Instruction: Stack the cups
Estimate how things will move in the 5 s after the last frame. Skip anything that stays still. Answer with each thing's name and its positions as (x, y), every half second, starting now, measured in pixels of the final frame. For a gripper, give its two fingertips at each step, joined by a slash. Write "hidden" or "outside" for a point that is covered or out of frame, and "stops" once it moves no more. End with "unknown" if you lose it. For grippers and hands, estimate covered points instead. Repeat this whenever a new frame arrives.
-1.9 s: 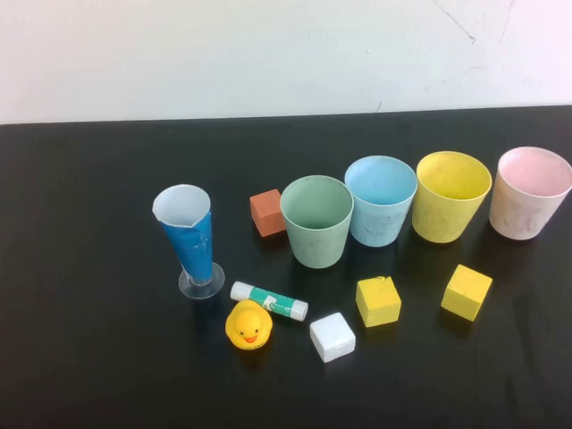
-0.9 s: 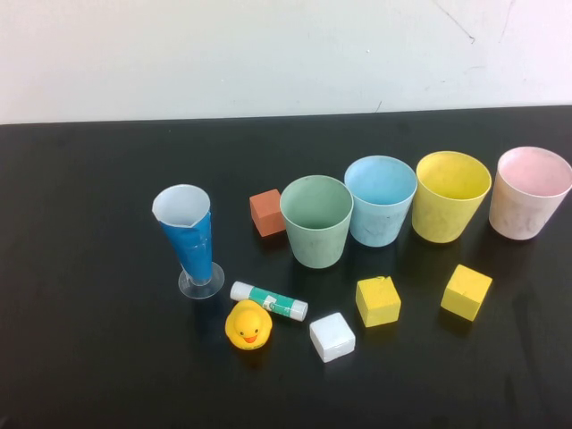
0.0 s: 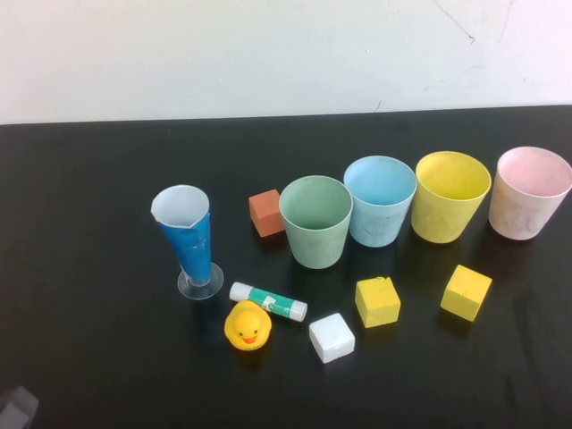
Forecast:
green cup: (316, 221) (316, 221) (316, 221) (316, 221) (316, 221) (309, 226) (350, 178) (378, 150) (370, 166) (369, 164) (374, 154)
robot's left gripper: (34, 407)/(34, 407) (70, 306)/(70, 306) (244, 240)/(244, 240) (322, 191)/(347, 207) (282, 205)/(316, 218) (314, 233)/(316, 234) (340, 125)/(341, 126) (376, 159)/(377, 159) (365, 159)/(384, 164) (368, 148)/(387, 154) (380, 142)/(382, 143)

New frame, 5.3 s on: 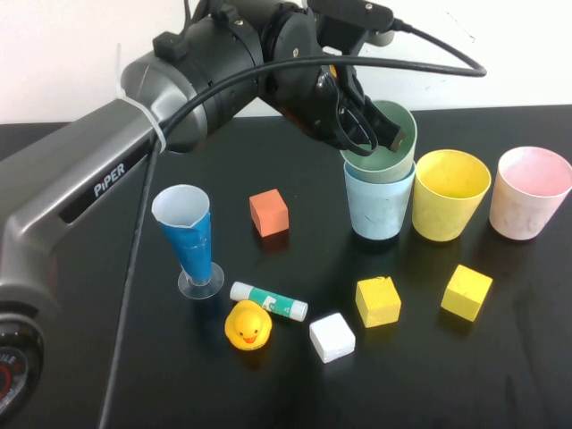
green cup: (378, 147) (368, 154) (373, 164) (381, 178) stops
yellow cup: (450, 195) (449, 197) (450, 196) (451, 196) (451, 196) (451, 196) (451, 196) (451, 196) (451, 196) (451, 196) (464, 192)
pink cup: (529, 192) (529, 192) (529, 192) (529, 192) (529, 192) (529, 192) (529, 192) (511, 167) (489, 135) (467, 103) (473, 127)
robot's left gripper: (381, 141)/(382, 141) (363, 156)/(365, 157) (360, 152)/(379, 159) (324, 97)/(326, 98) (238, 218)/(239, 218) (139, 370)/(139, 371) (129, 378)/(130, 379) stops
robot's right gripper: outside outside outside outside outside outside (557, 173)/outside (536, 218)/(544, 212) (556, 56)/(561, 52) (467, 115)/(470, 111) (473, 160)/(476, 157)

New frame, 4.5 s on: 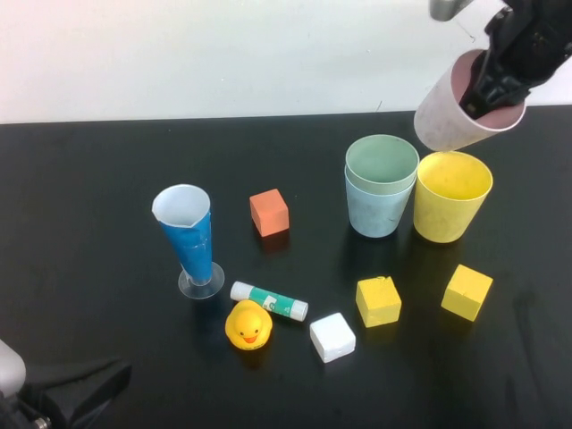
green cup: (381, 178) (381, 178) (381, 178) (381, 178) (381, 178) (381, 178) (391, 179) (373, 190) (355, 200) (340, 210) (336, 212)
light blue cup: (379, 191) (379, 191) (379, 191) (379, 191) (379, 191) (379, 191) (386, 191) (369, 201) (352, 212) (337, 220) (335, 224)
yellow cup: (451, 196) (464, 192) (476, 189) (489, 186) (456, 86) (402, 140) (399, 167) (379, 178) (359, 189) (342, 199) (338, 201)
pink cup: (467, 103) (473, 127) (480, 150) (487, 174) (467, 69) (408, 127) (405, 156) (384, 167) (363, 178) (346, 187) (340, 189)
robot's left gripper: (133, 382)/(133, 382) (131, 381)/(131, 381) (131, 383)/(132, 383) (134, 393)/(134, 393) (127, 391)/(127, 391) (126, 391)/(126, 391) (127, 393)/(127, 393) (127, 400)/(128, 400) (135, 423)/(135, 423) outside outside
robot's right gripper: (467, 115)/(470, 111) (473, 160)/(476, 157) (468, 181)/(489, 161) (479, 182)/(492, 170) (430, 75)/(442, 61) (381, 137)/(392, 128) (381, 183)/(400, 168) (382, 170)/(392, 161) (338, 173)/(349, 160) (332, 204)/(343, 193) (325, 213)/(340, 198)

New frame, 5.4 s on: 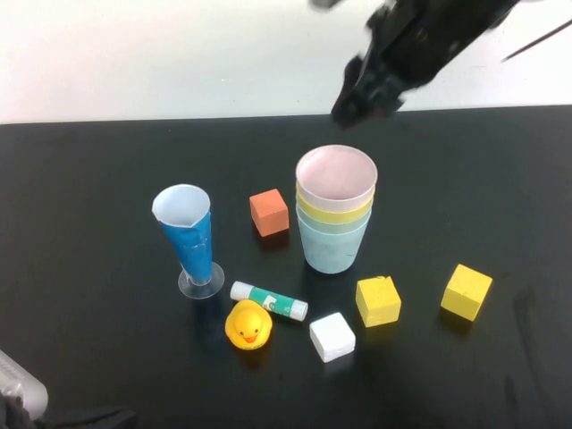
robot's left gripper: outside (74, 391)/(74, 391) outside outside outside outside outside outside outside (2, 419)/(3, 419) outside
robot's right gripper: (334, 125)/(352, 108) (465, 90)/(480, 70) outside outside outside outside outside outside stops

